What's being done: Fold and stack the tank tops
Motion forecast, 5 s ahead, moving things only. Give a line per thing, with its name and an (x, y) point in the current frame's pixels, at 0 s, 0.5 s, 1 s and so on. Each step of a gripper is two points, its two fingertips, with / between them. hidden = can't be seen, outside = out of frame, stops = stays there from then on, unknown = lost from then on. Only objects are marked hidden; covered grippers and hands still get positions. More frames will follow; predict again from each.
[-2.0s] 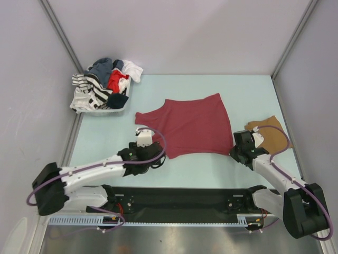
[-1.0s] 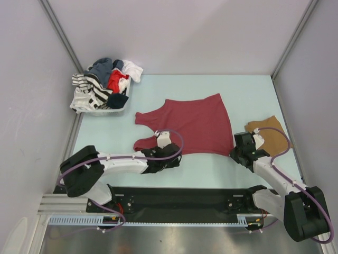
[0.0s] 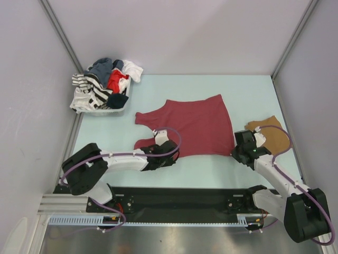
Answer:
robot's left gripper: (172, 160)/(172, 160) (171, 165)/(171, 165) (169, 156)/(169, 156) (170, 147)/(170, 147) (169, 143)/(169, 143) (169, 138)/(169, 138) (170, 133)/(170, 133) (157, 133)/(169, 132) (142, 128)/(159, 127) (134, 146)/(151, 143) (137, 158)/(150, 153)
robot's right gripper: (234, 155)/(234, 155) (236, 155)/(236, 155) (234, 145)/(234, 145) (235, 139)/(235, 139) (232, 130)/(232, 130) (230, 128)/(230, 128) (230, 126)/(230, 126) (228, 123)/(234, 126) (231, 128)/(237, 131) (230, 136)/(236, 141) (230, 141)/(235, 145)

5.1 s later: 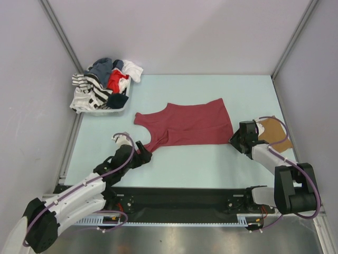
robot's left gripper: (138, 158)/(150, 153) (141, 163)/(149, 161) (141, 158)/(143, 158) (141, 149)/(141, 149) (137, 142)/(137, 142) (131, 138)/(131, 138) (128, 141)/(130, 137) (119, 140)/(130, 130) (119, 141)/(134, 135) (130, 138)/(132, 138) (132, 134)/(135, 133)

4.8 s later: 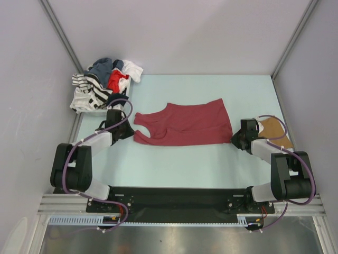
dark red tank top: (186, 125) (186, 125) (186, 125) (186, 126) (185, 130) (185, 136) (186, 137) stops
robot's left gripper: (134, 132)/(134, 132) (126, 137)/(136, 132) (133, 139)/(138, 136) (133, 138)/(133, 138) (127, 144)/(127, 144) (125, 152)/(125, 152) (117, 155)/(127, 148) (124, 129)/(137, 122) (154, 107)/(166, 104) (168, 112)/(177, 110) (173, 115)/(176, 114)
robot's right gripper: (232, 141)/(232, 141) (232, 141)/(232, 141) (232, 141)/(232, 141) (232, 142)/(232, 142) (232, 152)/(232, 152) (235, 162)/(235, 162) (236, 161)/(242, 167) (235, 133)/(240, 136) (229, 110)/(234, 113) (227, 115)/(231, 118) (228, 116)/(229, 117)

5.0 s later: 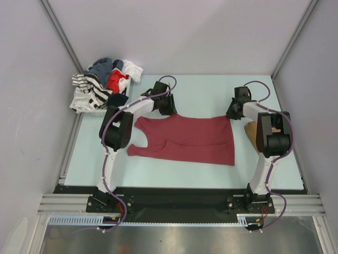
robot's left gripper: (173, 114)/(177, 114) (175, 114)/(175, 114) (174, 113)/(174, 113) (173, 114)/(173, 114) (172, 118)/(172, 118) (170, 122)/(170, 122) (170, 129)/(170, 129) (168, 131)/(168, 131) (164, 135)/(168, 136) (156, 132)/(168, 132) (159, 126)/(170, 127)
robot's right gripper: (228, 116)/(229, 117) (229, 116)/(229, 116) (231, 113)/(231, 113) (232, 116)/(232, 116) (233, 119)/(233, 119) (233, 124)/(233, 124) (236, 132)/(236, 132) (235, 135)/(235, 135) (234, 139)/(237, 141) (234, 136)/(240, 139) (224, 137)/(230, 140)

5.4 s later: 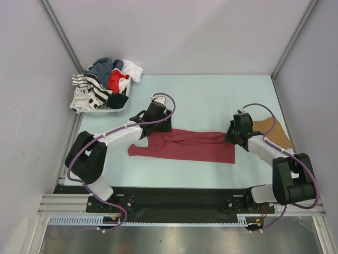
robot's left gripper: (160, 127)/(171, 127) (160, 127)/(171, 128) (163, 129)/(170, 130) (166, 129)/(170, 129) (176, 130)/(179, 131) (171, 145)/(173, 145) (172, 144)/(173, 144) (172, 144)/(173, 144) (170, 143)/(172, 143) (175, 134)/(176, 134) (172, 147)/(172, 147)
robot's right gripper: (225, 137)/(226, 138) (231, 133)/(231, 133) (233, 143)/(235, 144) (231, 137)/(235, 139) (222, 135)/(224, 136) (221, 143)/(223, 144) (220, 133)/(222, 133) (221, 141)/(223, 142) (221, 147)/(222, 148) (222, 140)/(223, 141) (226, 149)/(226, 149)

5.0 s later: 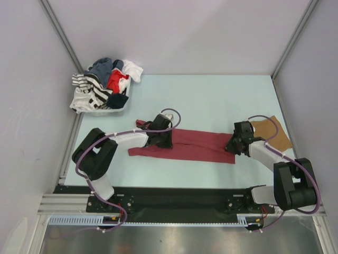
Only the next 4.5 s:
robot's left gripper: (172, 147)/(172, 147) (157, 130)/(167, 130) (128, 129)/(142, 119) (133, 130)/(141, 118) (139, 126)/(142, 119) (140, 128)/(140, 128) (138, 131)/(138, 131) (131, 135)/(136, 127) (119, 139)/(129, 125) (126, 157)/(135, 144)
robot's right gripper: (226, 149)/(226, 149) (224, 137)/(226, 138) (221, 136)/(223, 137) (220, 134)/(222, 136) (219, 136)/(222, 137) (219, 138)/(221, 139) (219, 143)/(220, 144) (221, 144)/(222, 145) (225, 141)/(227, 142) (231, 134)/(233, 135)

